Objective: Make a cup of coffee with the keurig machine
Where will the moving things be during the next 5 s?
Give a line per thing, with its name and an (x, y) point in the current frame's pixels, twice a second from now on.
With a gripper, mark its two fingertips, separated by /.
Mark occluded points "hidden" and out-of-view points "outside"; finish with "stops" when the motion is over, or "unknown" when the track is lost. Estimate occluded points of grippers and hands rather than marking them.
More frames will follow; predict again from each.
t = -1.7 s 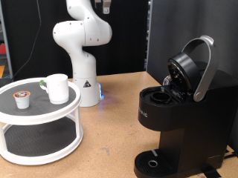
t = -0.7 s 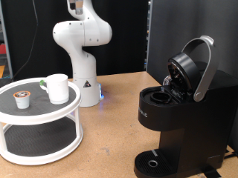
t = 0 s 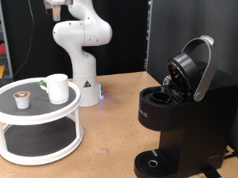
white robot gripper: (57, 19)/(49, 13) (43, 25)/(38, 18) (29, 30)/(26, 23) (18, 34)/(17, 27) (13, 37)/(12, 30) (14, 50)/(13, 42) (15, 68)/(15, 59) (18, 82)/(17, 72) (21, 92)/(20, 82) (25, 97)/(22, 88) (26, 100)/(24, 90)

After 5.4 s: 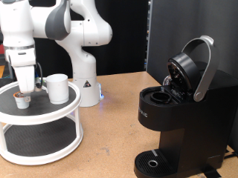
white coffee pod with orange rim: (22, 100) (22, 100) (24, 94) (32, 81) (48, 70) (62, 62) (81, 61) (101, 61) (114, 60) (127, 63) (136, 68)
white robot gripper: (27, 100)/(24, 91) (26, 98)/(25, 93) (28, 91)/(26, 87) (35, 76)/(33, 72) (49, 64)/(47, 61) (62, 55)/(60, 52) (79, 54)/(77, 51) (100, 54)/(96, 51) (113, 53)/(109, 50) (127, 56)/(122, 53) (136, 60)/(131, 57)

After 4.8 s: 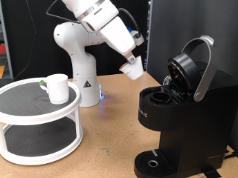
white coffee pod with orange rim: (133, 69) (142, 66) (151, 64) (156, 71) (155, 82) (156, 89) (159, 92) (160, 93) (160, 93) (161, 94) (161, 94)
white robot gripper: (132, 61)/(127, 58) (142, 58)/(136, 56) (151, 56)/(145, 54) (157, 64)/(151, 61) (157, 75)/(151, 72) (159, 82)/(153, 79) (163, 87)/(157, 83) (165, 89)/(159, 85) (165, 91)/(158, 85) (167, 100)/(155, 89) (174, 98)/(161, 87)

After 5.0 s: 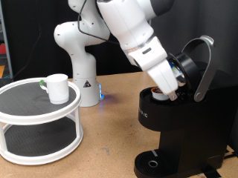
white robot gripper: (174, 98)/(161, 87) (167, 86)/(156, 76) (160, 89)/(148, 78) (155, 91)/(143, 80) (154, 94)/(142, 82) (154, 95)/(142, 83) (155, 96)/(142, 85) (158, 91)/(147, 80) (158, 82)/(148, 72) (152, 67)/(142, 59) (145, 47)/(135, 40)

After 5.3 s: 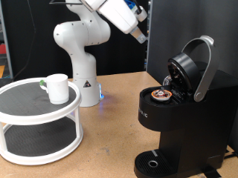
black Keurig lid with silver handle: (192, 69) (192, 69) (192, 69) (192, 69) (192, 69) (192, 69) (192, 69) (191, 69) (186, 70) (178, 74) (172, 81)
white robot gripper: (142, 40)/(133, 34) (167, 40)/(155, 34) (189, 45)/(174, 40) (195, 42)/(185, 39) (196, 37)/(191, 37) (202, 32)/(197, 32) (208, 31)/(203, 32) (211, 33)/(205, 34) (199, 36)/(194, 36) (177, 41)/(172, 41) (157, 55)/(153, 54)

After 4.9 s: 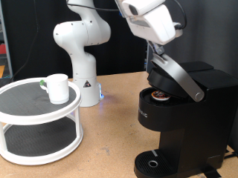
black Keurig lid with silver handle: (173, 80) (170, 86) (170, 88) (170, 89) stops
white robot gripper: (160, 51)/(156, 50) (145, 70)/(142, 68) (143, 77)/(139, 75) (140, 84)/(136, 82) (137, 88)/(134, 86) (134, 79)/(131, 76) (132, 61)/(129, 59) (116, 68)/(113, 66) (110, 67)/(109, 64) (107, 64)/(109, 61) (104, 62)/(108, 57)

